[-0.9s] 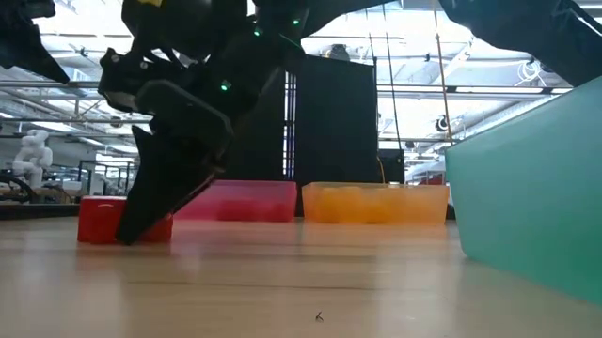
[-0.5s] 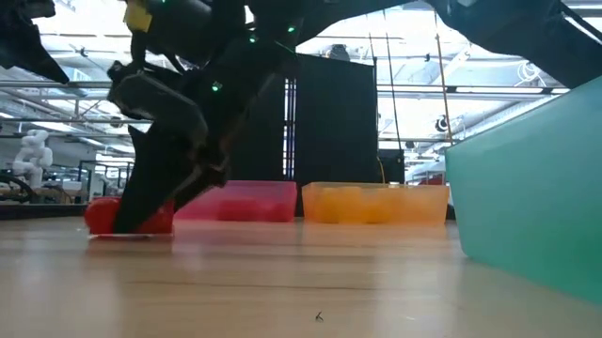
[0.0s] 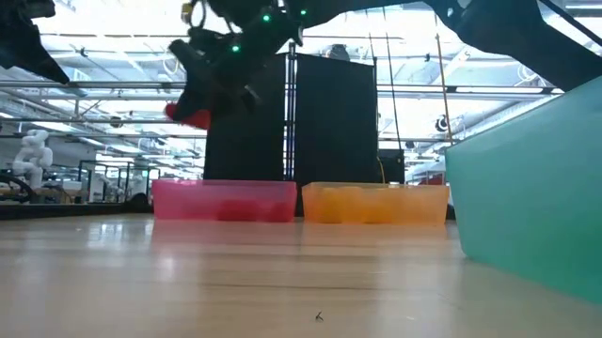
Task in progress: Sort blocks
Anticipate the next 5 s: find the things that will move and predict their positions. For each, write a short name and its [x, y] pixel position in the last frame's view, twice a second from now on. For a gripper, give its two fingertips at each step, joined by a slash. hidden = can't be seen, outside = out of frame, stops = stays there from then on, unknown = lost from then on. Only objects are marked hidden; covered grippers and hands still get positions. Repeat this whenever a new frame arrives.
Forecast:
red block: [188, 115] [217, 154] [229, 191] [230, 207] stops
robot's left gripper: [65, 83]/[65, 83] [65, 83]/[65, 83] [67, 83]/[67, 83] [93, 52]/[93, 52] outside outside outside [87, 13]/[87, 13] [110, 14]/[110, 14] [140, 71]/[140, 71] [133, 69]/[133, 69]
robot's right gripper: [178, 129]/[190, 133] [234, 142]/[245, 145] [237, 152]/[262, 157] [259, 19]/[275, 36] outside outside outside/[476, 1] outside/[477, 37] [494, 20]/[473, 55] [493, 34]/[472, 66] [492, 63]/[471, 88]

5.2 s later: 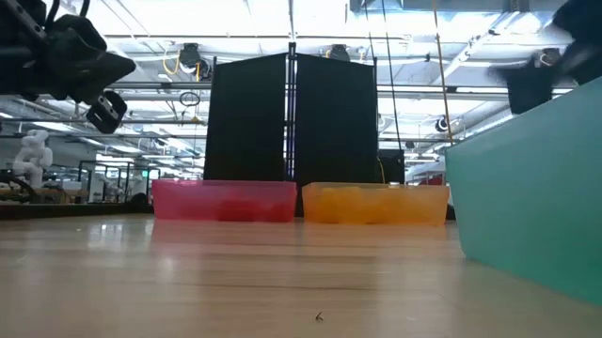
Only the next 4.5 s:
robot's right gripper: [511, 62]/[478, 92] outside/[557, 29] outside/[555, 59] outside/[543, 67] stops

